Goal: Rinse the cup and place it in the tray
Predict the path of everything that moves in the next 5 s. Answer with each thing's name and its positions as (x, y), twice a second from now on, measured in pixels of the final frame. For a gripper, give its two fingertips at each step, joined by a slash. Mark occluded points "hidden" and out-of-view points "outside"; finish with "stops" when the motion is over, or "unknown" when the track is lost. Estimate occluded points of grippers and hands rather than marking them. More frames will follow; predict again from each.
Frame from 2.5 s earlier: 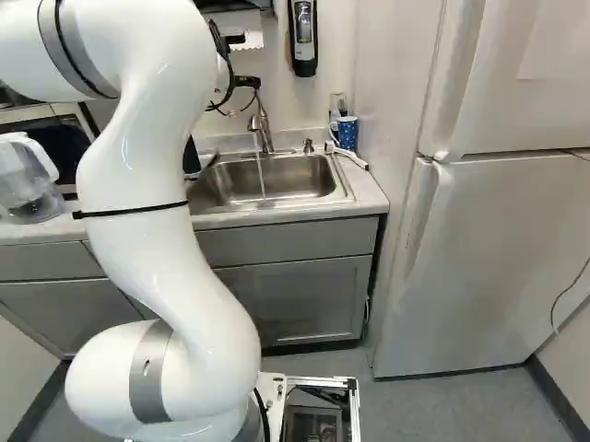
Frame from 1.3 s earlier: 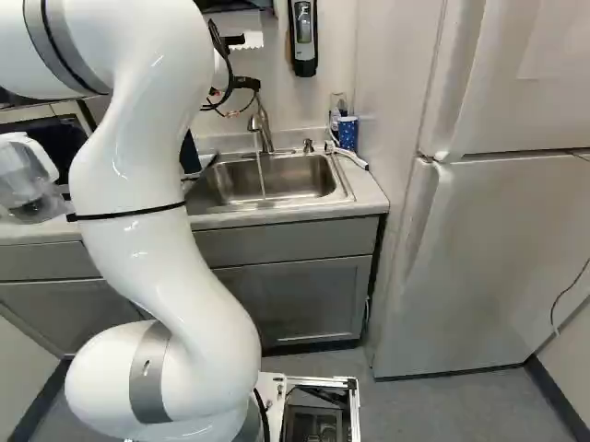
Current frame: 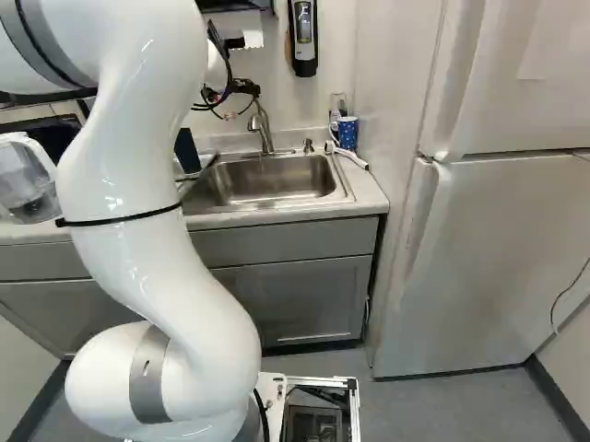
black robot gripper: (259, 92)/(217, 96) (255, 91)/(211, 96) (251, 91)/(206, 96) (245, 92)/(200, 99) (240, 103)/(193, 111) (235, 115)/(188, 123) (239, 129)/(189, 136) (249, 139)/(198, 145) (261, 140)/(209, 145) stops

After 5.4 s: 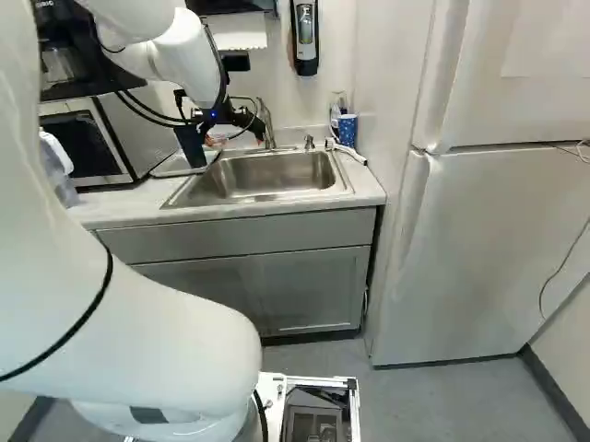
metal faucet handle: (263, 104) (266, 102) (269, 100) (273, 99) stops
black robot gripper: (261, 141)/(209, 145) (261, 141)/(209, 145) (261, 141)/(209, 145) (261, 141)/(209, 145) (261, 141)/(209, 145) (261, 141)/(209, 145) (263, 143)/(211, 147) (266, 146)/(215, 151) (274, 156)/(223, 160) (282, 170)/(230, 173) (289, 184)/(238, 186)

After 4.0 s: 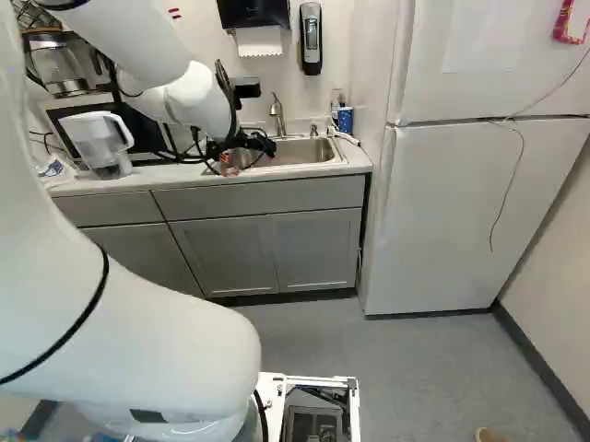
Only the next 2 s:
black robot gripper: (274, 156)/(223, 160) (282, 170)/(230, 173) (289, 184)/(238, 186) (293, 197)/(242, 199) (295, 208)/(243, 210)

